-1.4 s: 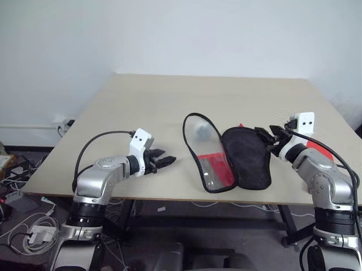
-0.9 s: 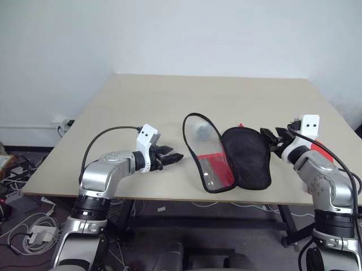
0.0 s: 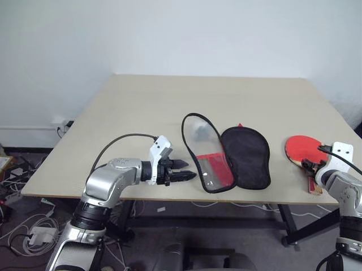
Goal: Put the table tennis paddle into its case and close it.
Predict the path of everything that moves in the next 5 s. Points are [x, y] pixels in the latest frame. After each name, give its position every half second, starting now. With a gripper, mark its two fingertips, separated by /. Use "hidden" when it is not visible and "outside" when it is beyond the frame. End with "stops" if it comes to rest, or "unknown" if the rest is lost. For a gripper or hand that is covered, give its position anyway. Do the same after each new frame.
red table tennis paddle: [305, 157] [305, 157] [305, 157] [304, 156] [287, 124] [252, 124] [244, 144] [242, 148] stops
left gripper: [197, 174]/[189, 164] [199, 175]/[191, 164] [201, 175]/[193, 164] [203, 175]/[195, 164] [201, 174]/[194, 164] [201, 173]/[194, 162] [201, 173]/[194, 162] [202, 172]/[194, 161] [194, 165]/[189, 157] [178, 153]/[174, 150] [210, 152]/[208, 148]
right gripper: [303, 161]/[320, 161] [302, 165]/[318, 165] [302, 169]/[317, 168] [301, 170]/[314, 169] [285, 141]/[297, 140] [252, 140]/[264, 138] [245, 156]/[257, 154] [240, 161]/[255, 158] [243, 133]/[262, 133] [248, 103]/[270, 107] [257, 95]/[278, 102]

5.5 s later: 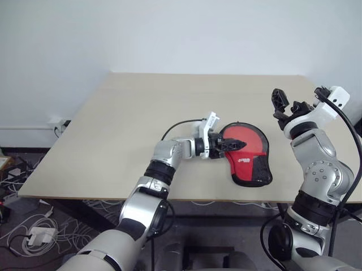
red table tennis paddle: [243, 148] [245, 148] [245, 148] [245, 148] [245, 148] [245, 148] [244, 164] [247, 174] [248, 180] stops
red and black paddle case: [247, 153] [248, 153] [248, 153] [248, 153] [248, 153] [249, 154] [248, 170] [252, 182] [253, 189] stops
blue and white plush zipper charm: [202, 130] [202, 130] [202, 130] [202, 130] [202, 130] [204, 130] [212, 137] [212, 146] [211, 151] [213, 152] [215, 153]
left gripper: [247, 144]/[244, 142] [243, 158]/[240, 156] [248, 159]/[245, 158] [246, 160]/[243, 159] [240, 164]/[238, 164] [236, 165]/[236, 168] [232, 183]/[233, 185] [242, 197]/[239, 199] [244, 197]/[238, 199] [234, 176]/[227, 179] [223, 155]/[217, 159]
right gripper: [276, 89]/[295, 102] [270, 94]/[290, 106] [274, 103]/[294, 115] [279, 105]/[299, 117] [281, 108]/[301, 121] [281, 108]/[301, 121] [279, 109]/[300, 121] [276, 110]/[297, 121] [270, 115]/[290, 124] [256, 137]/[269, 141] [242, 160]/[248, 159]

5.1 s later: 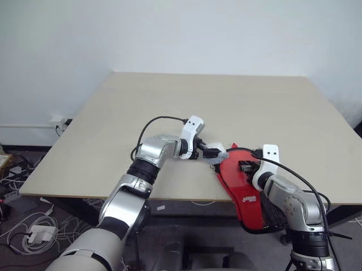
blue and white plush zipper charm: [215, 154] [217, 155] [214, 144] [227, 126] [235, 130] [242, 143] [240, 139] [220, 135] [217, 135] stops
left gripper: [221, 151]/[214, 155] [222, 154]/[218, 158] [215, 141]/[212, 148] [228, 124]/[226, 135] [238, 130]/[236, 141] [256, 141]/[247, 146] [231, 136]/[222, 129] [229, 171]/[223, 156] [241, 188]/[234, 170] [245, 189]/[237, 172] [245, 187]/[237, 171]
right gripper: [239, 164]/[244, 162] [238, 165]/[243, 163] [237, 167]/[242, 164] [236, 170]/[242, 166] [236, 172]/[242, 167] [235, 172]/[242, 167] [242, 153]/[259, 151] [242, 130]/[261, 130] [219, 129]/[236, 129] [212, 130]/[224, 131] [212, 132]/[217, 132]

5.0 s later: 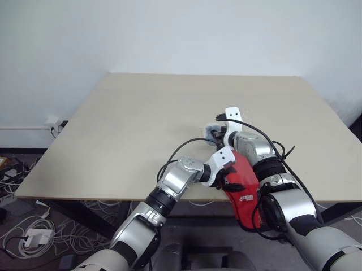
red table tennis paddle: [248, 180] [248, 180] [248, 180] [248, 180] [250, 181] [251, 181] [251, 181] [251, 181] [251, 181] [253, 182] [255, 183]
red and black paddle case: [252, 189] [252, 189] [252, 189] [252, 189] [254, 189] [255, 190] [255, 190] [255, 190] [255, 190] [257, 191] [259, 192]
blue and white plush zipper charm: [215, 134] [218, 134] [234, 127] [259, 132] [285, 147] [299, 164] [304, 165] [305, 165] [304, 167] [309, 192] [320, 221]
left gripper: [245, 187]/[237, 171] [246, 181]/[236, 167] [246, 183]/[236, 169] [246, 185]/[237, 169] [248, 186]/[239, 170] [250, 186]/[240, 170] [250, 185]/[240, 170] [250, 185]/[241, 169] [251, 186]/[241, 170] [253, 187]/[243, 171] [255, 188]/[246, 172]
right gripper: [212, 132]/[217, 132] [215, 133]/[221, 133] [228, 125]/[235, 124] [253, 131]/[259, 128] [286, 147]/[289, 140] [306, 157]/[313, 152] [319, 142]/[336, 148] [304, 152]/[320, 157] [303, 162]/[312, 159] [307, 187]/[316, 185] [316, 217]/[326, 214]

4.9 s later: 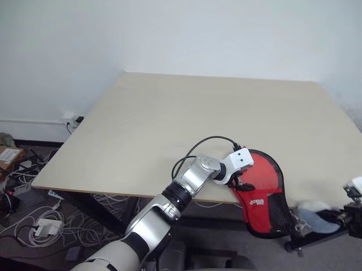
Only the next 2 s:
blue and white plush zipper charm: [319, 217] [322, 235] [278, 242] [291, 230] [280, 239]
left gripper: [255, 188]/[245, 172] [256, 188]/[246, 172] [253, 186]/[244, 170] [230, 175]/[223, 159] [200, 189]/[194, 172]
right gripper: [316, 213]/[325, 211] [319, 232]/[329, 225] [317, 216]/[329, 206] [294, 170]/[307, 163] [258, 158]/[269, 148]

